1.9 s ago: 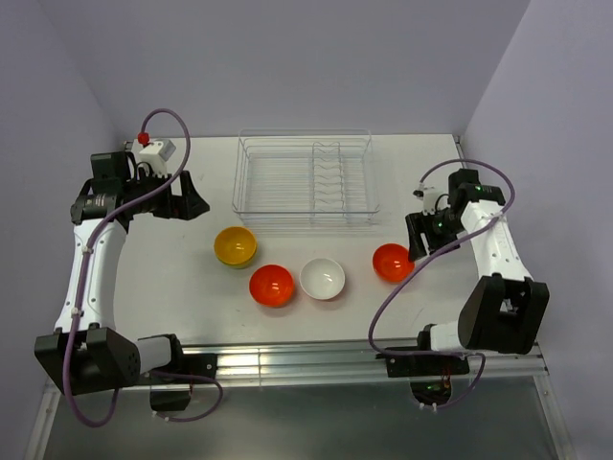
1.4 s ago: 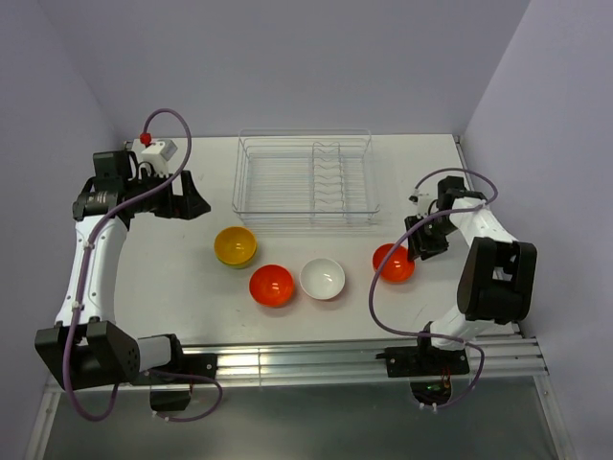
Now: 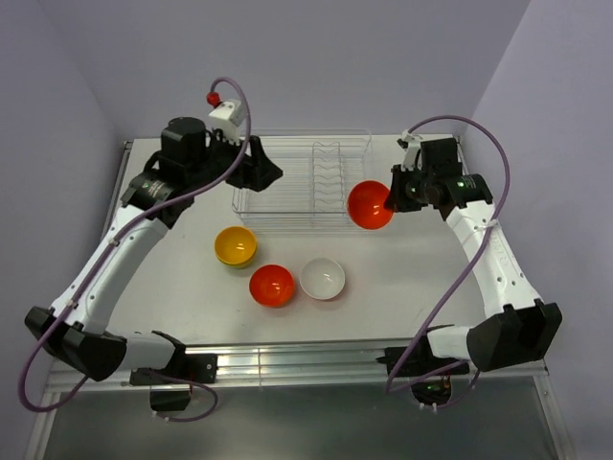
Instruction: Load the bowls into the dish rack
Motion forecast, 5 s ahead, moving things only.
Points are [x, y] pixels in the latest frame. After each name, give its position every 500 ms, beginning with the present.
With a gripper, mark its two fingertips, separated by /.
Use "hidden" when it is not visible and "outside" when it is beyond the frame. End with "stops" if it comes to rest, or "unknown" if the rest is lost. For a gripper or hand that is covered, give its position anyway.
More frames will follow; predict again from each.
orange bowl: [370, 204] [341, 192] [321, 185] [314, 189] [297, 170] [293, 162] [293, 161] [292, 163] [292, 164] [292, 167] [298, 162]
robot's left gripper: [258, 163]/[281, 170] [292, 167]/[317, 176] [297, 175]/[310, 179] [301, 185]/[303, 186] [292, 170]/[293, 170] [294, 160]/[295, 160] [294, 160]/[295, 160] [294, 162]/[295, 162] [294, 163]/[295, 163] [294, 165]/[297, 166] [289, 168]/[299, 168]
robot's right gripper: [386, 204]/[386, 204] [355, 184]/[355, 184] [339, 186]/[340, 186] [318, 183]/[347, 177] [323, 171]/[345, 165] [307, 167]/[322, 167] [297, 168]/[311, 169] [297, 166]/[312, 167] [298, 167]/[310, 167] [297, 169]/[311, 169] [302, 166]/[316, 166]

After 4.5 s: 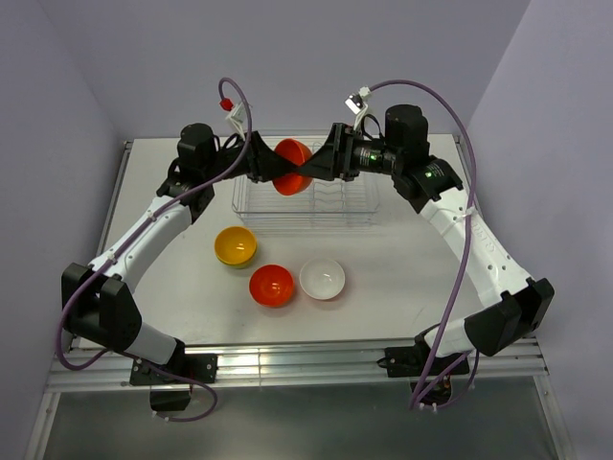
orange bowl: [292, 167] [299, 162] [322, 154] [345, 154] [356, 167] [359, 179] [360, 190] [358, 196] [357, 199] stops
robot's left gripper: [294, 166]/[298, 167] [287, 167]/[300, 168] [259, 157]/[277, 153] [238, 159]/[261, 157] [233, 161]/[258, 161] [232, 161]/[257, 161] [230, 164]/[256, 164] stops
robot's right gripper: [297, 169]/[311, 169] [303, 165]/[317, 165] [320, 158]/[338, 159] [333, 156]/[356, 156] [343, 167]/[366, 164] [345, 180]/[369, 175] [346, 193]/[369, 184] [346, 201]/[368, 191] [346, 205]/[366, 193] [345, 206]/[365, 194] [337, 203]/[365, 188]

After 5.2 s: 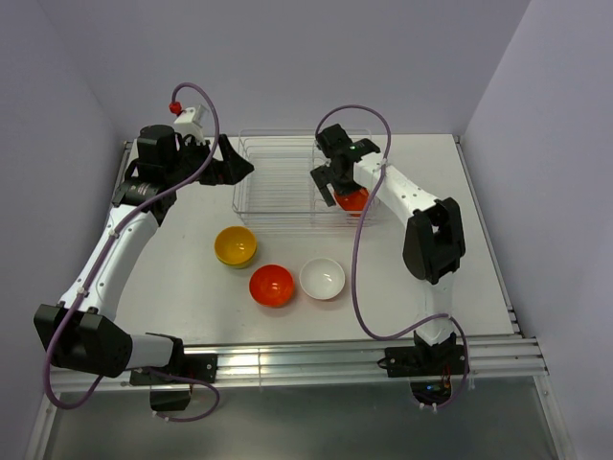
orange bowl: [271, 286] [271, 286] [271, 286] [271, 286] [271, 286] [271, 286] [271, 288] [274, 276] [282, 228] [276, 178] [276, 168]
robot's left gripper: [226, 165]/[252, 166] [224, 167]/[251, 170] [224, 167]/[251, 170] [224, 178]/[251, 187] [247, 232]/[256, 255] [266, 252]/[266, 270] [273, 262]/[272, 277] [272, 270]/[272, 271] [277, 208]/[278, 209] [260, 165]/[261, 165] [266, 160]/[266, 160]
robot's right gripper: [335, 203]/[363, 188] [338, 197]/[364, 186] [346, 197]/[367, 188] [344, 204]/[366, 194] [350, 173]/[380, 165] [369, 187]/[397, 183] [372, 190]/[400, 187] [372, 184]/[399, 183] [360, 159]/[379, 159] [331, 163]/[345, 162] [300, 175]/[314, 173]

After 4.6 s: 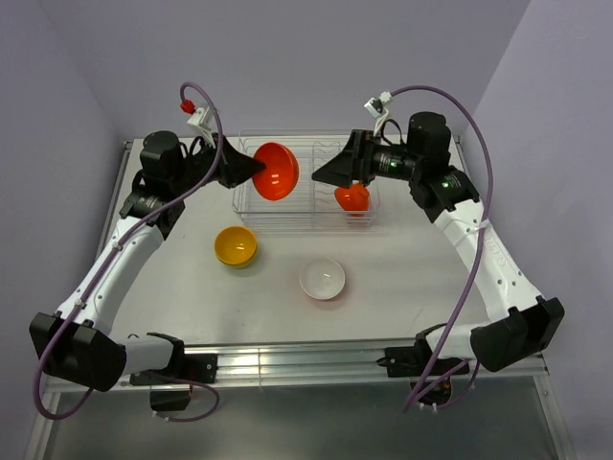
orange bowl: [275, 171] [276, 167] [278, 167] [278, 168] [277, 170] [275, 172] [278, 174] [300, 158] [333, 153] [348, 153] [353, 160]
robot's left gripper: [264, 163]/[264, 164] [266, 161]/[267, 161] [268, 163]/[268, 163] [269, 165]/[270, 165] [270, 167]/[270, 167] [268, 168]/[271, 168] [264, 173]/[277, 173] [246, 167]/[264, 166] [235, 163]/[256, 163] [232, 162]/[253, 164] [230, 165]/[252, 168]
robot's right gripper: [314, 173]/[328, 170] [297, 174]/[311, 174] [288, 172]/[302, 172] [282, 172]/[298, 171] [282, 174]/[295, 172] [282, 175]/[294, 173] [281, 178]/[294, 176] [298, 163]/[317, 163] [324, 158]/[347, 154] [337, 154]/[359, 148] [342, 165]/[363, 157]

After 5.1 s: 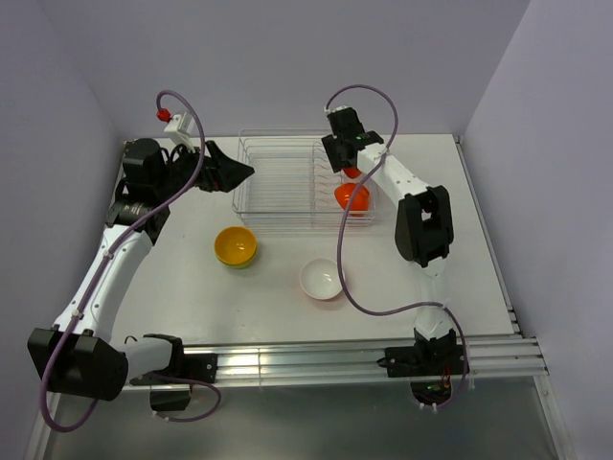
robot's right gripper: [342, 166]/[363, 157] [344, 166]/[364, 157] [340, 160]/[367, 149] [331, 156]/[357, 147] [355, 180]/[379, 178] [341, 194]/[368, 185] [338, 197]/[365, 185] [337, 202]/[364, 190] [338, 201]/[361, 189] [340, 199]/[361, 189] [340, 195]/[362, 185]

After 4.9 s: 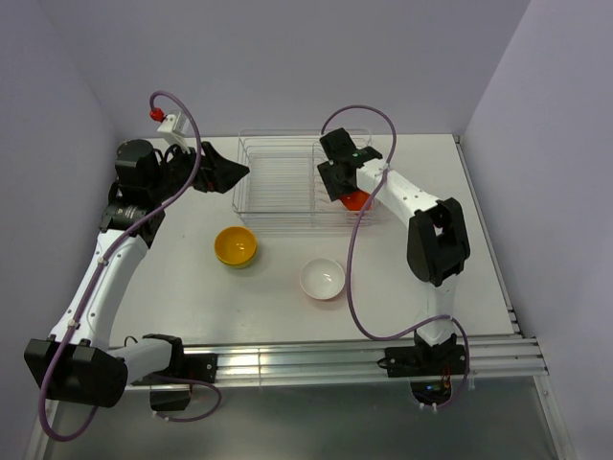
orange bowl with white interior: [322, 279] [322, 279] [322, 279] [322, 279] [322, 279] [322, 279] [322, 279] [313, 285] [307, 207] [305, 174] [306, 170]
robot's left gripper: [224, 163]/[247, 168] [224, 163]/[247, 168] [224, 163]/[247, 168] [198, 183]/[223, 190] [196, 219]/[217, 229] [197, 208]/[218, 220] [197, 206]/[219, 218] [200, 206]/[221, 217] [208, 172]/[229, 176] [260, 155]/[279, 152] [273, 168]/[288, 155]
robot's right gripper: [340, 195]/[362, 186] [339, 192]/[361, 183] [333, 192]/[362, 181] [342, 160]/[374, 152] [364, 221]/[385, 212] [337, 265]/[352, 253] [327, 270]/[336, 260] [324, 271]/[324, 270] [314, 196]/[315, 196] [320, 171]/[321, 171] [321, 168]/[321, 168]

